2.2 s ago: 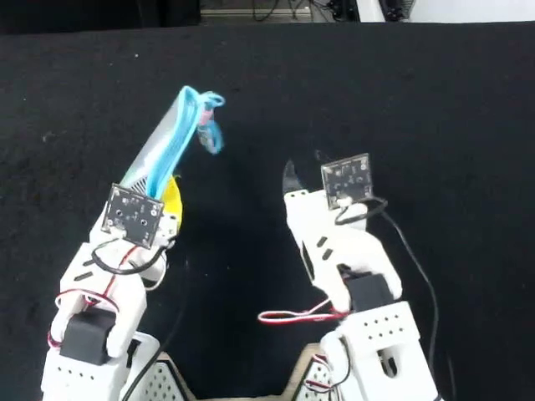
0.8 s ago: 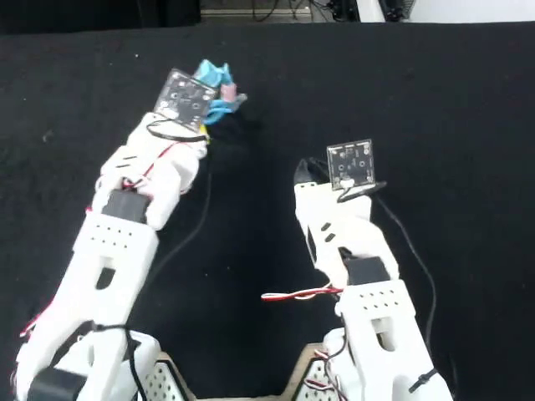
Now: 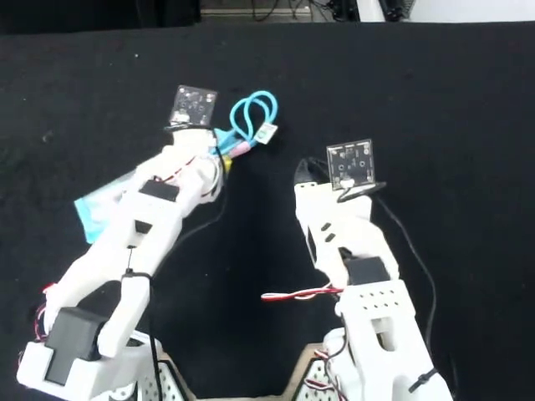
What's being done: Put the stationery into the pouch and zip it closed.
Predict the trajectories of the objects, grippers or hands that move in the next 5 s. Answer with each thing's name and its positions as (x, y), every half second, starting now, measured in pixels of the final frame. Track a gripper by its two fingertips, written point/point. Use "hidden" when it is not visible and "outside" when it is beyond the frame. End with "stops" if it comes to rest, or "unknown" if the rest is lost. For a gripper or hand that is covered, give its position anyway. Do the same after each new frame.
translucent pouch with blue trim: (157, 184) (165, 180) (166, 181) (181, 206) (181, 206) (181, 206) (187, 200) (201, 185) stops
left gripper: (201, 165)/(211, 167) (209, 165)/(222, 168) (209, 166)/(242, 170) (197, 167)/(235, 168) (137, 179)/(173, 175) (112, 215)/(133, 212) (110, 225)/(122, 224) (142, 198)/(154, 198) (131, 207)/(143, 207) (120, 215)/(132, 215) (111, 222)/(124, 221)

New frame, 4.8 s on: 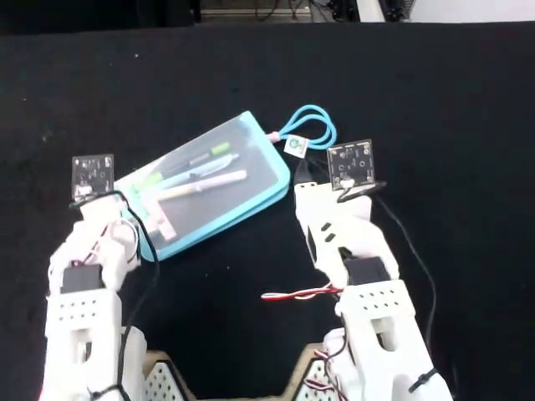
left gripper: (113, 221)/(125, 221) (109, 223)/(122, 223) (109, 225)/(121, 225) (117, 225)/(129, 225) (117, 225)/(129, 225) (117, 225)/(129, 225) (118, 227)/(129, 227) (119, 233)/(130, 233) (120, 237)/(130, 237) stops
right gripper: (303, 160)/(310, 159) (305, 155)/(313, 154) (309, 157)/(317, 156) (313, 188)/(321, 187) (313, 212)/(320, 211) (312, 222)/(319, 221) (315, 228)/(322, 227) (325, 231)/(332, 230) (333, 233)/(340, 232) stops

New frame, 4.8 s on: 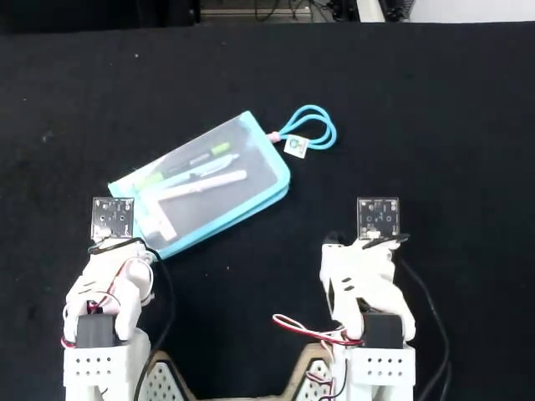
left gripper: (120, 238)/(130, 238) (116, 238)/(127, 238) (111, 241)/(121, 240) (105, 244)/(116, 242) (108, 246)/(119, 244) (114, 250)/(125, 248) (116, 255)/(127, 253) (119, 266)/(130, 265) (121, 272)/(132, 272) stops
right gripper: (333, 233)/(340, 232) (333, 233)/(340, 232) (335, 238)/(342, 237) (337, 242)/(345, 242) (337, 248)/(344, 248) (336, 250)/(344, 250) (336, 255)/(344, 255) (337, 263)/(344, 263) (338, 268)/(346, 268) (341, 269)/(348, 269) (342, 270)/(349, 270)

